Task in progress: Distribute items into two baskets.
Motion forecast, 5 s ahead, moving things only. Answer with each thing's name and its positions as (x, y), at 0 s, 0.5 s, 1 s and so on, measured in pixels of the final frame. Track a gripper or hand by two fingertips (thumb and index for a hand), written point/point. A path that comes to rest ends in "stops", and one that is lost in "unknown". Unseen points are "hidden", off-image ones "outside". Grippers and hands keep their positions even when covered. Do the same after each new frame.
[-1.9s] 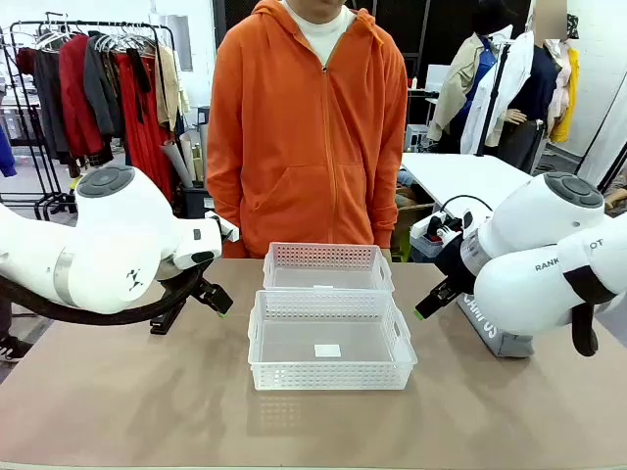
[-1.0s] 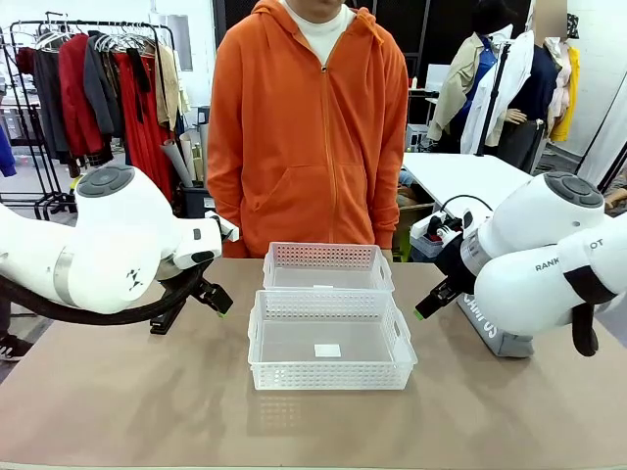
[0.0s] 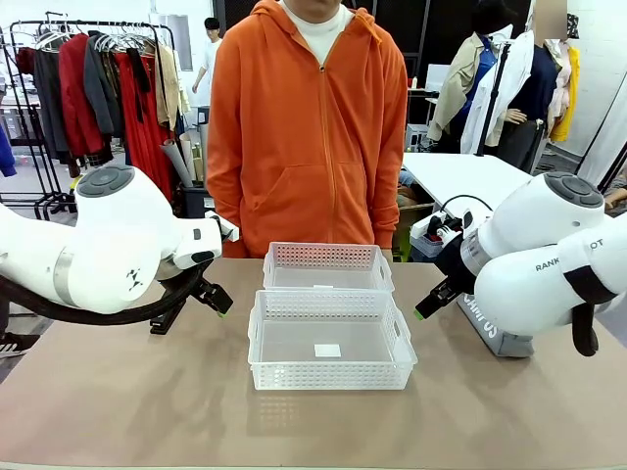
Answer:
robot's left gripper: (224, 314)/(192, 294) (220, 314)/(188, 294) (225, 301)/(190, 287) (239, 273)/(202, 273) (241, 274)/(204, 274) (247, 258)/(211, 273) (250, 203)/(224, 239) (244, 164)/(229, 210) (222, 125)/(214, 175) (219, 105)/(214, 156) (216, 89)/(213, 142)
robot's right gripper: (446, 292)/(418, 313) (438, 296)/(409, 314) (426, 285)/(395, 291) (419, 273)/(392, 262) (422, 273)/(395, 262) (404, 254)/(384, 224) (396, 227)/(385, 186) (397, 203)/(393, 156) (409, 168)/(409, 116) (414, 150)/(418, 95) (417, 146)/(423, 90)

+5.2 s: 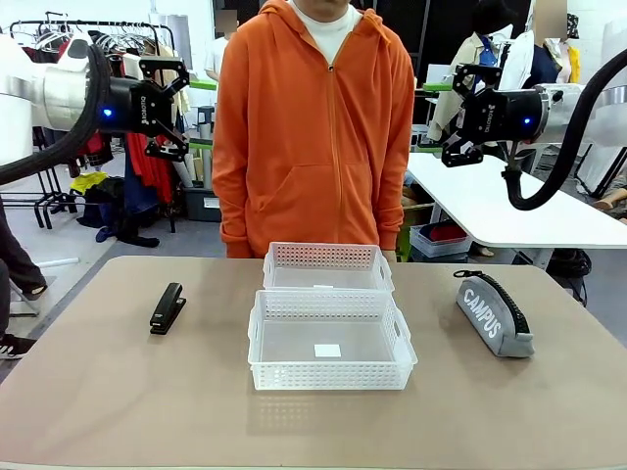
hand on the right: (385, 272)/(390, 283) (393, 247)/(402, 260) (446, 226)/(480, 249) (432, 230)/(462, 252) (427, 226)/(458, 249) (428, 224)/(460, 247) (425, 226)/(456, 248) (420, 225)/(451, 249) stops
robot's right gripper: (417, 146)/(423, 90) (417, 146)/(422, 90) (417, 146)/(422, 90) (417, 146)/(422, 90) (417, 146)/(422, 90) (430, 165)/(422, 117) (480, 199)/(442, 172) (531, 243)/(482, 229) (533, 248)/(483, 235) (545, 296)/(494, 288) (538, 308)/(489, 300)

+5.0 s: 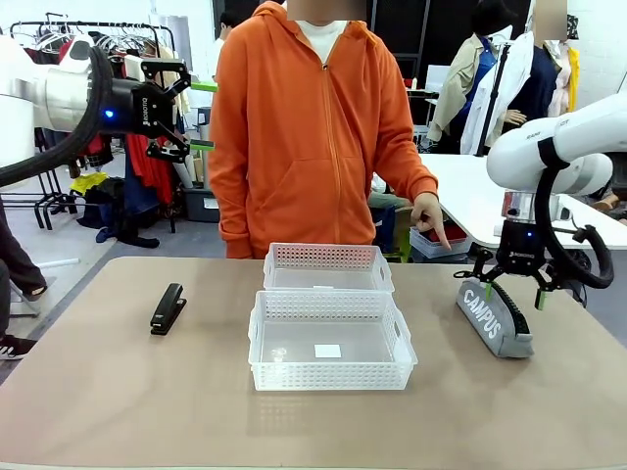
gray CAMPUS pencil case: (494, 315) (494, 315) (493, 315) (492, 313) (487, 279) (495, 231) (501, 191) (503, 183) stops
hand on the right: (417, 225)/(449, 248) (416, 227)/(449, 251) (416, 228)/(449, 253) (414, 228)/(446, 252) (412, 227)/(443, 251) (417, 226)/(448, 248) (420, 224)/(451, 246) (419, 223)/(450, 246) (417, 224)/(445, 245) (407, 223)/(421, 241) (377, 226)/(388, 246)
robot's right gripper: (538, 308)/(489, 300) (526, 306)/(491, 302) (512, 307)/(501, 306) (508, 305)/(504, 304) (507, 272)/(502, 272) (521, 220)/(515, 219) (526, 174)/(520, 174) (528, 168)/(523, 168) stops

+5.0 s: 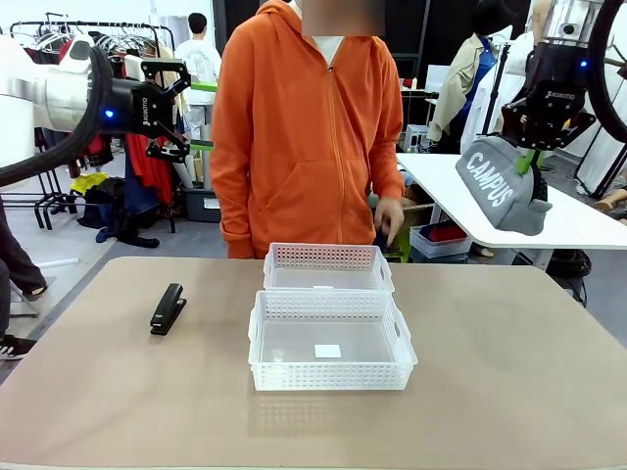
gray CAMPUS pencil case: (503, 185) (503, 185) (503, 185) (501, 185) (488, 182) (444, 176) (391, 181) (365, 193) (354, 207) (352, 216) (352, 217)
hand on the left: outside outside outside outside outside outside outside outside (283, 192)/(279, 204) (285, 211)/(275, 185) (284, 210)/(272, 173)
hand on the right: (377, 226)/(388, 246) (367, 221)/(375, 246) (359, 218)/(364, 245) (357, 218)/(359, 246) (356, 219)/(357, 249) (354, 219)/(355, 248) (354, 219)/(354, 248) (362, 218)/(363, 242) (381, 215)/(384, 228) outside outside
robot's right gripper: (528, 170)/(522, 169) (528, 170)/(522, 169) (528, 170)/(522, 169) (528, 170)/(522, 169) (516, 170)/(511, 170) (471, 160)/(467, 161) (412, 163)/(410, 165) (385, 174)/(384, 177) (374, 189)/(374, 192) (371, 199)/(371, 201) (371, 200)/(371, 203)

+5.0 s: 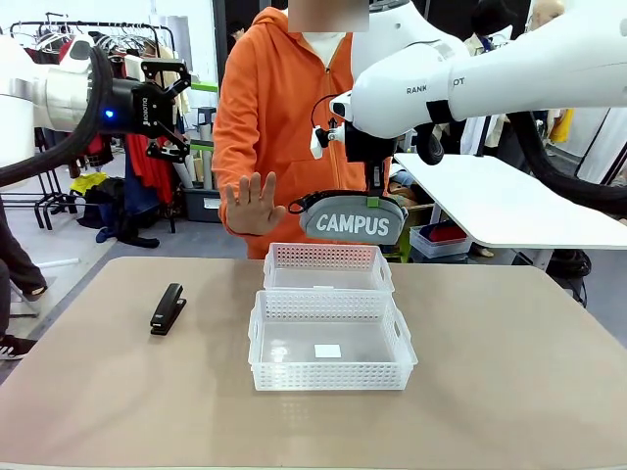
gray CAMPUS pencil case: (352, 217) (352, 217) (352, 217) (352, 217) (352, 217) (352, 217) (348, 226) (341, 239) (337, 257) (337, 272) (336, 280)
hand on the left: (284, 210)/(272, 173) (281, 207)/(270, 172) (285, 208)/(273, 175) (278, 202)/(273, 209) (283, 222)/(283, 251) (283, 219)/(284, 250) (284, 218)/(288, 251) stops
robot's right gripper: (371, 200)/(371, 203) (371, 200)/(371, 203) (371, 200)/(371, 203) (371, 200)/(371, 203) (371, 200)/(371, 203) (371, 200)/(371, 203) (371, 203)/(371, 206) (360, 222)/(360, 224) (351, 241)/(351, 243) (352, 256)/(352, 259) (351, 268)/(351, 270)

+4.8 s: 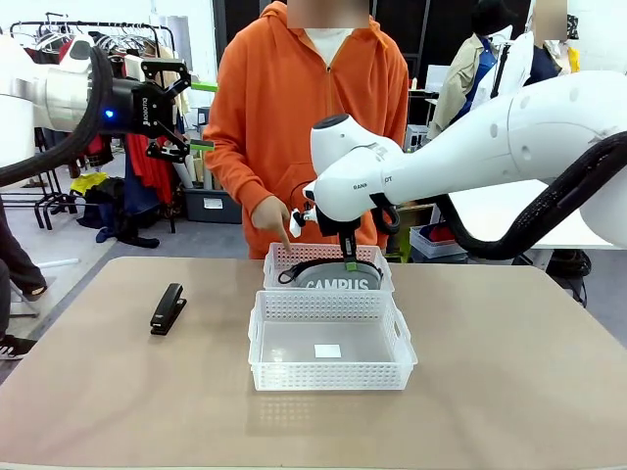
hand on the left: (287, 219)/(290, 252) (286, 219)/(289, 252) (285, 218)/(288, 252) (284, 217)/(288, 251) (284, 215)/(288, 249) (284, 213)/(288, 247) (284, 212)/(290, 247) (261, 228)/(258, 243) (244, 262)/(236, 276) (248, 266)/(241, 280) (249, 267)/(242, 281)
robot's right gripper: (351, 265)/(351, 268) (351, 266)/(350, 269) (351, 258)/(350, 272) (352, 241)/(349, 264) (354, 233)/(349, 255) (352, 238)/(348, 259) (365, 220)/(352, 232) (407, 191)/(385, 184) (433, 186)/(411, 170) (430, 183)/(408, 167) (455, 153)/(448, 113)

